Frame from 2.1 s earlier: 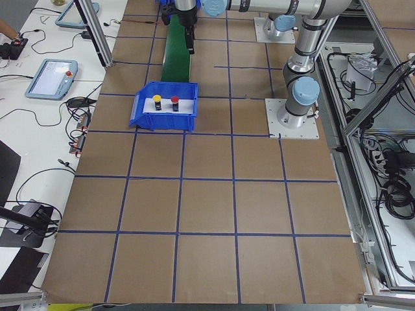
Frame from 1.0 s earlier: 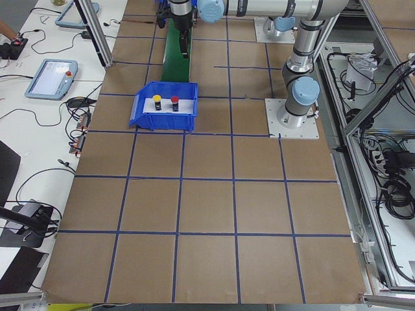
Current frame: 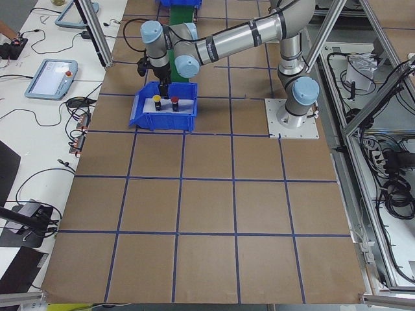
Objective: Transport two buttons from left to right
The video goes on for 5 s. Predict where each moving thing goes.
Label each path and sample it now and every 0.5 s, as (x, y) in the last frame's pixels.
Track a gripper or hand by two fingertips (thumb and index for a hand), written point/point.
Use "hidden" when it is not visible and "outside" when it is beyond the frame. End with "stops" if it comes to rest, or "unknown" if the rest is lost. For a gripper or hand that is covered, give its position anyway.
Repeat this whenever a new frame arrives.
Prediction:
red push button: (175, 104) (175, 104) (175, 103) (174, 101) (173, 98) (171, 85) (167, 68) (168, 68) stops
robot's left gripper: (167, 99)/(169, 85) (169, 107)/(171, 93) (173, 109)/(175, 97) (174, 108)/(176, 100) (173, 103)/(174, 98) (169, 87)/(170, 82) (166, 68)/(167, 63) (165, 71)/(166, 66) (167, 71)/(168, 67) (170, 71)/(171, 66) (168, 70)/(170, 59)

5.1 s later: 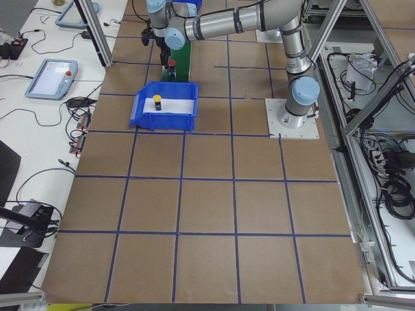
yellow push button: (158, 102) (158, 102) (158, 102) (158, 102) (158, 102) (158, 102) (158, 102) (158, 100) (158, 95) (159, 90) (163, 77)
human hand: outside outside (18, 38)/(16, 41) (18, 38)/(16, 41) (18, 38)/(16, 41) (18, 38)/(16, 41) (15, 30)/(17, 32) (13, 27)/(17, 29) (14, 32)/(14, 34) (14, 36)/(11, 40) (16, 38)/(12, 42)
robot's left gripper: (167, 69)/(168, 57) (158, 78)/(159, 64) (151, 95)/(153, 81) (151, 105)/(153, 91) (154, 110)/(155, 96) (157, 111)/(158, 98) (157, 108)/(157, 99) (157, 107)/(157, 100) (156, 106)/(157, 101) (155, 99)/(156, 93) (161, 78)/(162, 73)

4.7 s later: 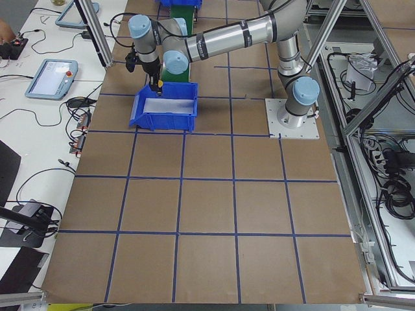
red push button: hidden (174, 51) hidden hidden hidden hidden hidden (175, 42) (175, 40) stops
yellow push button: (159, 87) (165, 70) (169, 65) (170, 67) (171, 69) (171, 67) (172, 66) (172, 64) (172, 62) (172, 61) (172, 59)
human hand: (14, 38)/(10, 43) (17, 38)/(14, 41) (18, 38)/(16, 41) (18, 38)/(16, 41) (19, 38)/(17, 40) (26, 33)/(28, 34) (32, 29)/(38, 27) (34, 28)/(42, 25) (28, 32)/(32, 31) (22, 36)/(22, 37) (17, 38)/(14, 41)
robot's left gripper: (158, 92)/(158, 86) (164, 70)/(165, 65) (167, 65)/(168, 61) (168, 71)/(169, 66) (170, 72)/(171, 67) (168, 70)/(170, 59) (171, 64)/(173, 52) (188, 59)/(188, 45) (190, 51)/(191, 38) stops

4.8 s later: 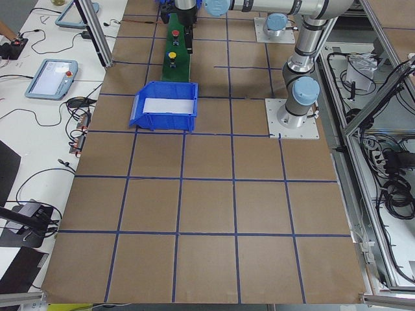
red push button: (176, 38) (176, 36) (176, 35) (176, 33) (176, 32) (176, 30) (176, 29) (176, 27) (177, 26) stops
yellow push button: (172, 60) (172, 58) (173, 56) (173, 55) (173, 53) (174, 52) (174, 50) (174, 49) (174, 47) stops
robot's right gripper: outside outside outside outside outside outside outside (184, 1)/(171, 0) stops

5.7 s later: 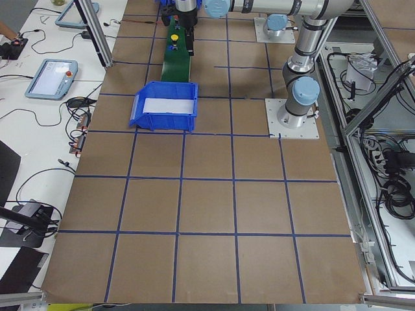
yellow push button: (174, 42) (175, 41) (175, 39) (175, 38) (175, 36) (176, 35) (176, 33) (176, 32) (176, 31) stops
robot's right gripper: (184, 3)/(170, 3) (183, 4)/(170, 4) (183, 6)/(169, 6) (185, 9)/(171, 8) (185, 9)/(172, 8) (186, 10)/(172, 9) (186, 12)/(172, 11) (185, 13)/(172, 11) (185, 13)/(172, 12) (182, 14)/(175, 13) outside

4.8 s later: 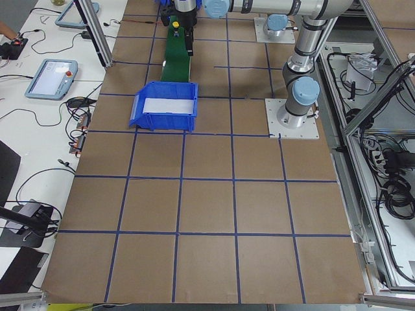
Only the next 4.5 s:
yellow push button: (176, 29) (176, 28) (176, 27) (177, 25) (177, 24) (177, 23) (177, 21) (177, 20) stops
robot's right gripper: (180, 7)/(174, 7) outside outside outside outside outside outside outside (179, 1)/outside (179, 2)/(166, 0)

